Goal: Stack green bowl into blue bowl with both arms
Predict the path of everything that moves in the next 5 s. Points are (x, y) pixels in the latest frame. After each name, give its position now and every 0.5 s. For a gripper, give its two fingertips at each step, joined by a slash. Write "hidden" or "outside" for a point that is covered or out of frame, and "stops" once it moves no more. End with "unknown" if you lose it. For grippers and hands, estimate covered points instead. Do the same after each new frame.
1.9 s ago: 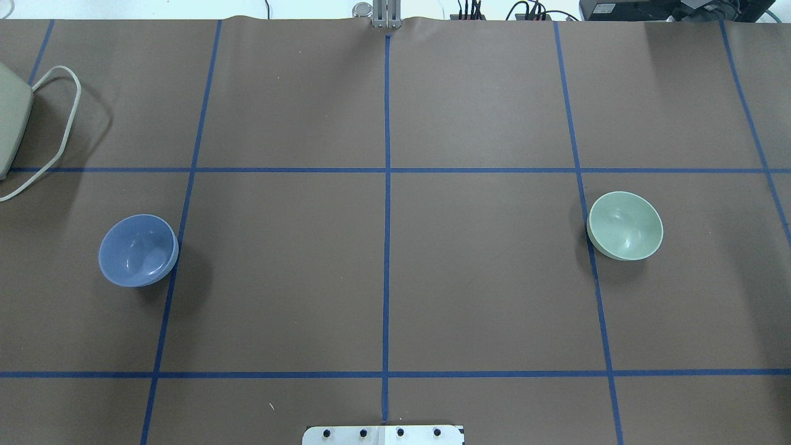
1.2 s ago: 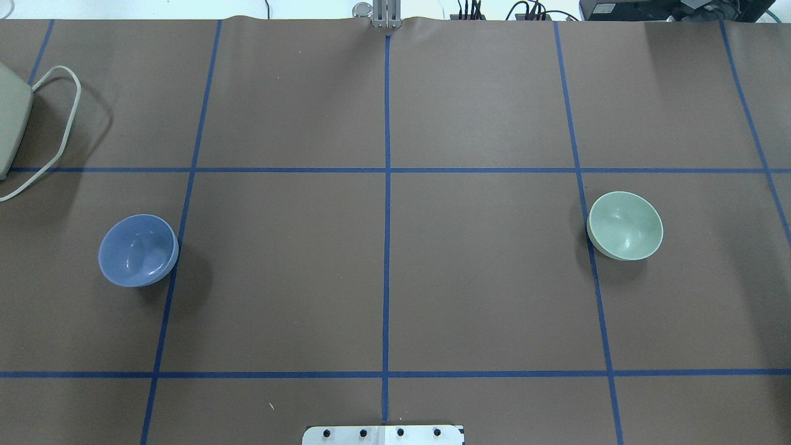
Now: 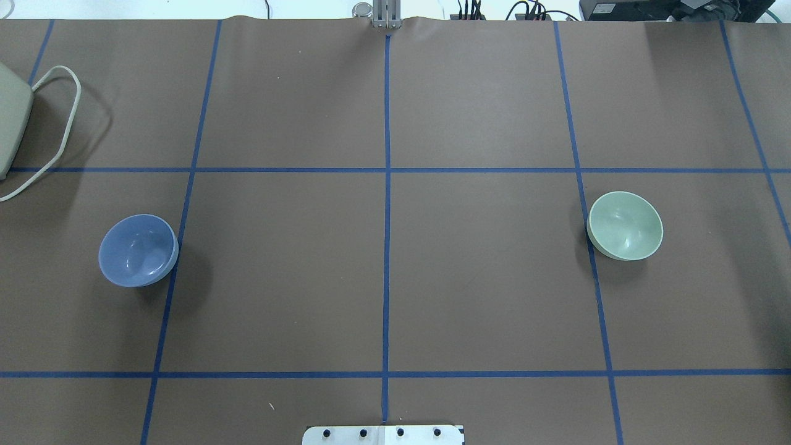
blue bowl: (138, 251) (138, 251) (138, 251) (138, 251) (138, 251) (165, 238) (245, 219) (329, 214) (375, 230) (388, 239) (388, 239)
robot's left gripper: outside outside (3, 205)/(45, 210) (72, 228)/(113, 231) (106, 240)/(127, 243) (134, 234)/(135, 234) (203, 204)/(205, 204) (316, 216)/(318, 216) (355, 234)/(357, 234) (348, 233)/(364, 234) (285, 200)/(333, 207)
robot's right gripper: outside outside (780, 173)/outside (778, 174)/outside (778, 174)/outside (778, 175)/outside (778, 175)/outside (777, 175)/outside (777, 175)/outside (777, 175)/outside (770, 175)/outside

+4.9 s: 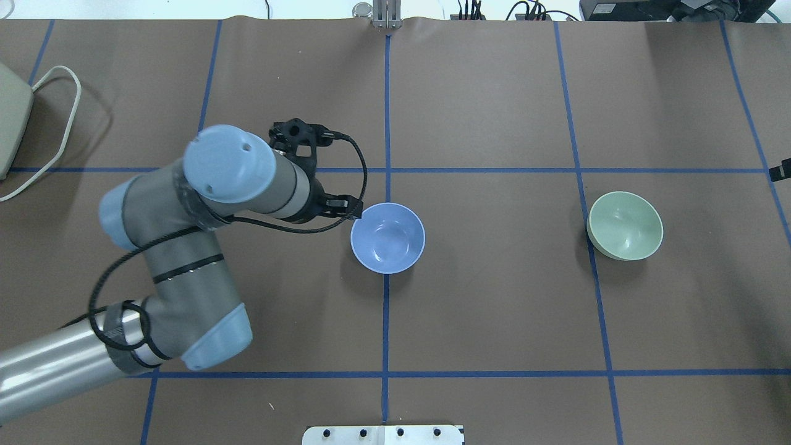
green bowl: (624, 226) (624, 226) (624, 226) (623, 226) (623, 226) (617, 225) (593, 205) (537, 191) (459, 207) (381, 223) (383, 229)
robot's left gripper: (303, 208)/(349, 213) (130, 141)/(179, 155) outside outside outside outside outside outside stops
robot's right gripper: (773, 175)/outside (720, 185)/(767, 184) (647, 211)/(693, 211) (631, 236)/(675, 231) (643, 240)/(663, 237) (650, 231)/(653, 230) (626, 203)/(628, 203) (528, 185)/(530, 185) (427, 215)/(430, 215) (416, 233)/(418, 234) (419, 238)/(422, 239)

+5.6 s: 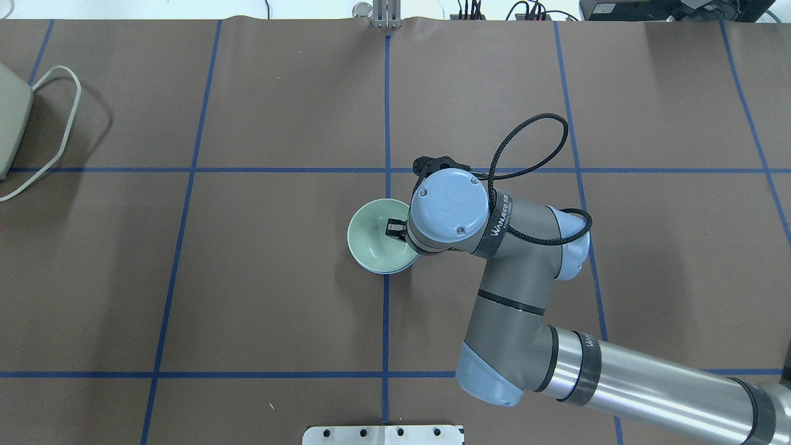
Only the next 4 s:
robot's right gripper: (419, 243)/(422, 244) (410, 236)/(432, 240) (435, 170)/(484, 178) (563, 110)/(612, 109) (729, 117)/(780, 108) outside outside outside outside

